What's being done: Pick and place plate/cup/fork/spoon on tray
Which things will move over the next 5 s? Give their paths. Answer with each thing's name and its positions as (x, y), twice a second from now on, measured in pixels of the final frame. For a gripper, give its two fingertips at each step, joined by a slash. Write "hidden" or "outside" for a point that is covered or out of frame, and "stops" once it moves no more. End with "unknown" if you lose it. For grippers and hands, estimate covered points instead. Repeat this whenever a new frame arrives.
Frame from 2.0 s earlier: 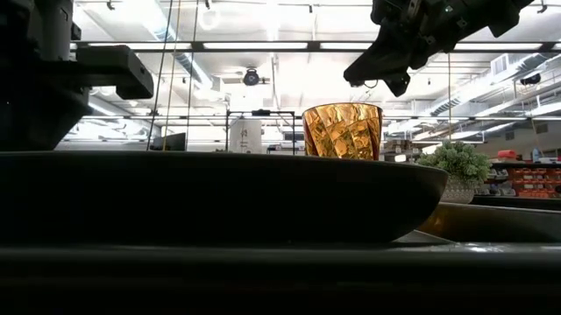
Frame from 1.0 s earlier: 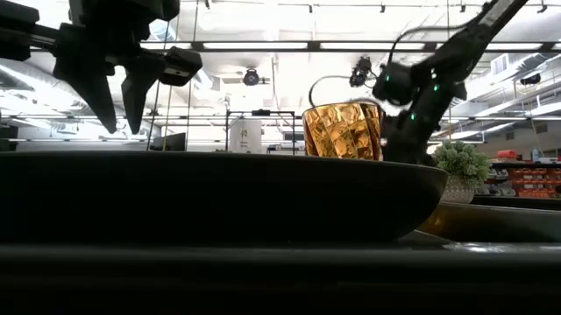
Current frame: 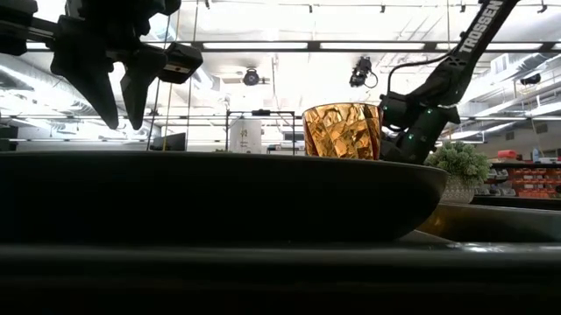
metal spoon with wooden handle: hidden hidden hidden hidden hidden (331, 51) (310, 40) (310, 42) (264, 31) (177, 56) (62, 106)
left gripper: (115, 129)/(137, 130) (116, 130)/(138, 131) (134, 117)/(153, 119) (187, 93)/(197, 101) (262, 64)/(261, 78) (318, 32)/(309, 58) (316, 39)/(302, 56) (311, 58)/(303, 62) (260, 43)/(243, 48) outside outside
right gripper: (366, 205)/(384, 205) (370, 206)/(377, 206) (369, 186)/(376, 187) (362, 136)/(368, 138) (351, 65)/(354, 68) (336, 22)/(338, 25) (323, 17)/(325, 20) (323, 10)/(325, 13) (353, 18)/(354, 31) (365, 15)/(365, 29) (363, 3)/(365, 14)

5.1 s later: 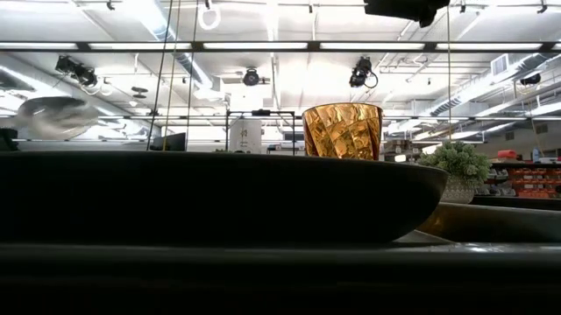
right gripper: (363, 1)/(365, 10) (364, 0)/(366, 8) (366, 0)/(368, 5) (366, 0)/(368, 4) (369, 0)/(370, 1) (370, 0)/(372, 0) (373, 0)/(375, 0) outside (441, 22)/(432, 40) (440, 39)/(433, 54) (436, 62)/(431, 73)

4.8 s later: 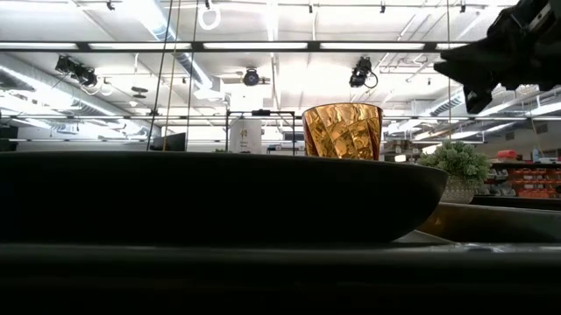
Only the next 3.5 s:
left gripper: outside outside (151, 23)/(150, 28) (142, 43)/(140, 48) (132, 64)/(131, 67) stops
right gripper: (440, 54)/(433, 66) (430, 73)/(427, 83) (424, 85)/(423, 93) stops

